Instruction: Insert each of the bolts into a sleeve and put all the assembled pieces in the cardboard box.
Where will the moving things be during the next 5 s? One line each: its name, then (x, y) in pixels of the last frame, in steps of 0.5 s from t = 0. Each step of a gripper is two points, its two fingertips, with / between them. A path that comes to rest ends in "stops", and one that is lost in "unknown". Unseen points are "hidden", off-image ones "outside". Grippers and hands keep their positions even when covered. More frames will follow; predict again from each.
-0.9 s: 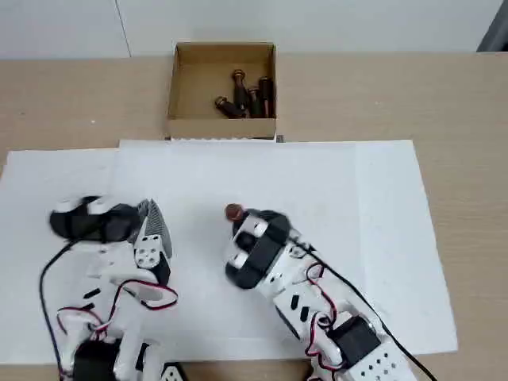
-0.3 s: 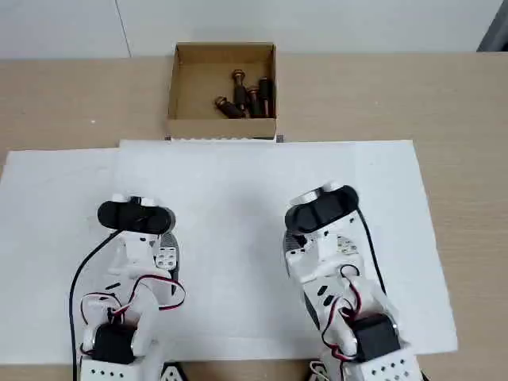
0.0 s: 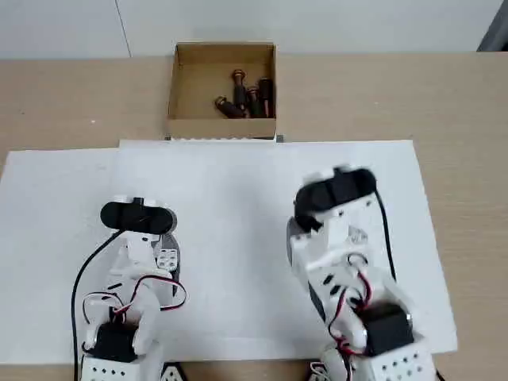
bolt with black sleeve: hidden (273, 102) (256, 83) (241, 82) hidden (218, 100) (207, 102) (204, 105) stops
bolt with black sleeve: (232, 110) (232, 110) (232, 110) (232, 110) hidden (224, 120) stops
right gripper: (295, 210)/(310, 205) (272, 127)/(288, 123) (249, 84)/(263, 78) (227, 88)/(239, 80) (215, 97)/(229, 86) (215, 92)/(233, 79) (228, 83)/(247, 71) (277, 100)/(296, 92) (326, 143)/(345, 139) (336, 196)/(351, 193) (335, 228)/(346, 226)

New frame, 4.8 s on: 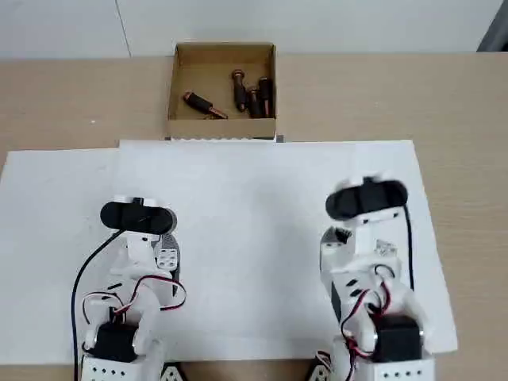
right gripper: (334, 225)/(346, 222) (337, 232)/(347, 230) (339, 236)/(348, 234) stops

